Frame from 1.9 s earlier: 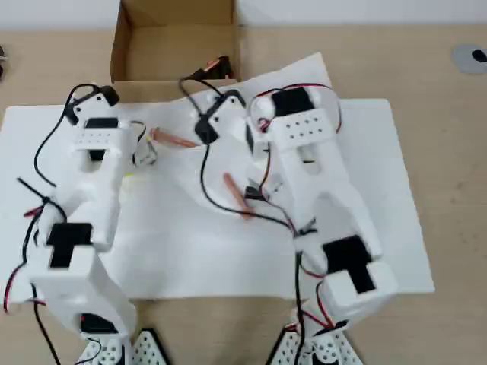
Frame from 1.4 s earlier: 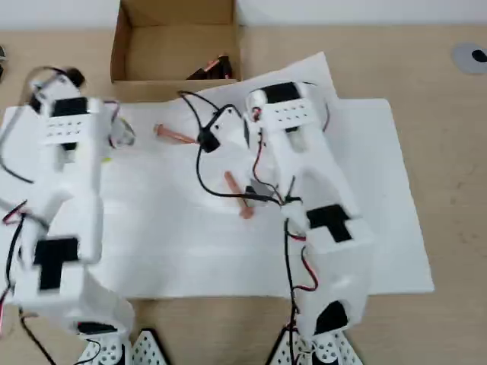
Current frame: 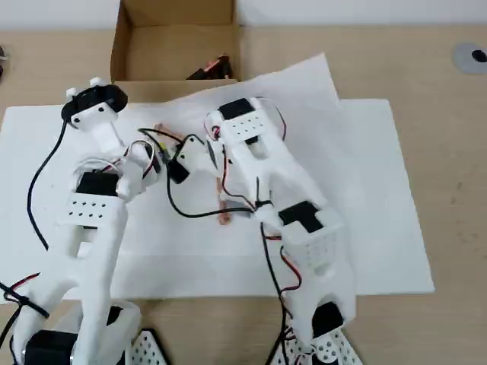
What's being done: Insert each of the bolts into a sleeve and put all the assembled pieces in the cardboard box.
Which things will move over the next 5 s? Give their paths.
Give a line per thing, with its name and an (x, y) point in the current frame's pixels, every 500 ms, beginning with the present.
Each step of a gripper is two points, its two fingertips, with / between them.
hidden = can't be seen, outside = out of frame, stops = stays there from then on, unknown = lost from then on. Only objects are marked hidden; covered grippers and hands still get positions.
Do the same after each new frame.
copper-colored bolt: (176, 137) (178, 138) (185, 141) stops
white paper sheet: (218, 166) (221, 169) (220, 181) (223, 176) (225, 172) stops
left gripper: (157, 144)/(164, 145) (157, 148)/(164, 148) (157, 148)/(164, 149) (157, 147)/(164, 148) (157, 146)/(164, 146) (157, 144)/(164, 145) (156, 143)/(163, 143) (155, 143)/(162, 144) (154, 145)/(161, 146) (138, 145)/(145, 146) (99, 143)/(107, 144)
right gripper: (215, 173)/(225, 199) (227, 169)/(239, 195) (228, 173)/(240, 198) (226, 176)/(235, 200) (224, 178)/(231, 201) (223, 176)/(231, 200) (223, 175)/(231, 199) (221, 178)/(229, 201) (220, 181)/(227, 204) (218, 184)/(225, 205) (218, 185)/(223, 205)

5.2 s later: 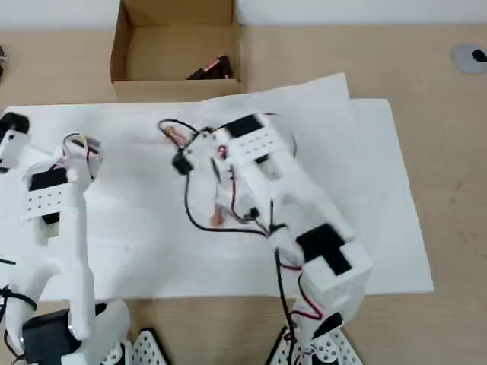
left gripper: (84, 142)/(91, 143) (79, 143)/(87, 144) (80, 143)/(87, 144) (83, 140)/(89, 142) (94, 127)/(93, 134) (115, 122)/(107, 133) (143, 123)/(127, 138) (167, 124)/(146, 141) (175, 125)/(160, 139) (178, 130)/(164, 144) (173, 135)/(158, 151)
right gripper: (218, 186)/(222, 205) (221, 188)/(223, 208) (223, 186)/(226, 203) (227, 181)/(230, 194) (240, 170)/(244, 179) (246, 169)/(251, 177) (249, 175)/(254, 183) (253, 178)/(259, 186) (264, 169)/(272, 176) (274, 164)/(282, 171) (276, 164)/(284, 171)

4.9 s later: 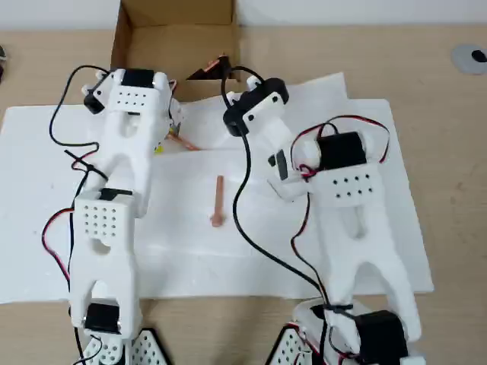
copper-colored bolt: (181, 141) (180, 144) (167, 105) (147, 61) (173, 105) (137, 118) (139, 119) (165, 132) (160, 144) (170, 162) (172, 164)
black sleeve: hidden hidden hidden hidden (242, 142) (226, 155) (193, 179) (188, 188) stops
left gripper: (174, 135)/(157, 151) (173, 138)/(161, 151) (162, 96)/(153, 104) (131, 38)/(135, 38) (163, 71)/(174, 67) (116, 105)/(131, 97) (117, 114)/(133, 104) (144, 123)/(160, 115) (140, 131)/(157, 125) (152, 147)/(168, 141) (154, 149)/(171, 143)
right gripper: (275, 163)/(283, 170) (281, 167)/(289, 174) (282, 143)/(293, 143) (270, 136)/(282, 131) (244, 147)/(257, 140) (220, 162)/(233, 152) (188, 186)/(201, 173) (180, 195)/(193, 181) stops

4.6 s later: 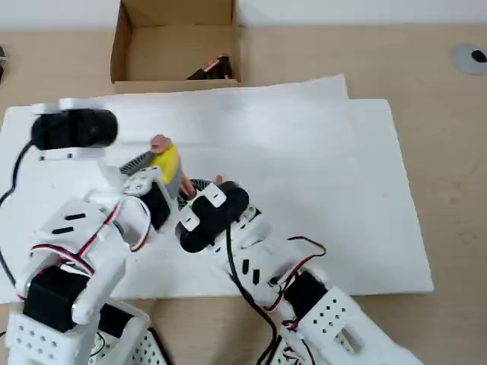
copper-colored bolt: (174, 167) (172, 164) (171, 161) (160, 159) (154, 158) (166, 160) (156, 153) (151, 164) (156, 164) (160, 159) (170, 167)
left gripper: (155, 151)/(172, 145) (153, 148)/(170, 143) (151, 145)/(169, 140) (142, 143)/(158, 137) (136, 142)/(152, 136) (149, 143)/(165, 138) (138, 139)/(154, 132) (131, 153)/(148, 146) (136, 153)/(154, 147) (140, 149)/(159, 144) (151, 156)/(170, 152)

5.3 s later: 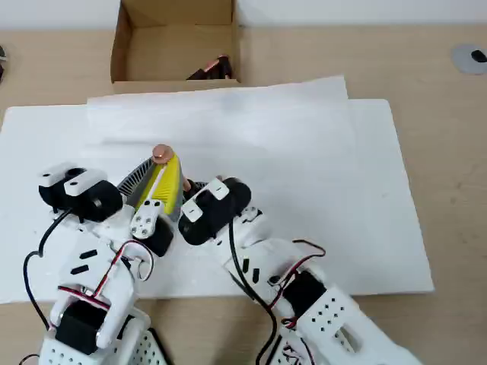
copper-colored bolt: (174, 169) (188, 186) (196, 190) hidden hidden hidden hidden hidden (226, 55) stops
black sleeve: (192, 190) hidden (197, 192) hidden hidden hidden hidden hidden (226, 55) stops
left gripper: (156, 157)/(174, 154) (176, 181)/(193, 183) (181, 197)/(207, 215) (157, 188)/(176, 197) (134, 179)/(145, 178) (129, 178)/(138, 175) (138, 183)/(146, 181) (146, 188)/(154, 187) (174, 186)/(181, 185) (211, 188)/(221, 188) (217, 193)/(237, 197)
right gripper: (185, 197)/(198, 184) (186, 196)/(199, 183) (189, 196)/(203, 182) (200, 135)/(214, 125) (211, 75)/(224, 68) (219, 48)/(235, 42) (225, 44)/(246, 37) (231, 40)/(257, 31) (330, 71)/(346, 71) (350, 131)/(363, 134) (366, 157)/(379, 160)

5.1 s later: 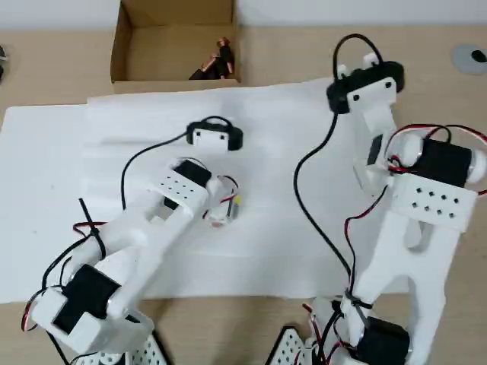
copper-colored bolt: (218, 202) (218, 202) (218, 202) (217, 202) (214, 203) hidden hidden (153, 195) (192, 204) (198, 205) (197, 203)
white paper sheet: (221, 170) (221, 170) (221, 170) (221, 170) (219, 174) (214, 180) stops
left gripper: (217, 195)/(239, 199) (213, 197)/(236, 202) (211, 200)/(235, 203) (207, 209)/(230, 212) (198, 209)/(208, 215) (171, 195)/(181, 200) (148, 196)/(159, 201) (142, 199)/(151, 207) (179, 201)/(183, 214) (184, 196)/(188, 216) (182, 190)/(182, 191)
right gripper: (370, 160)/(384, 163) (374, 161)/(387, 165) (372, 131)/(385, 132) (371, 137)/(384, 137) (374, 140)/(387, 140) (374, 140)/(386, 140) (373, 140)/(386, 140) (372, 142)/(385, 142) (371, 144)/(384, 144) (370, 144)/(383, 144) (368, 148)/(381, 148)

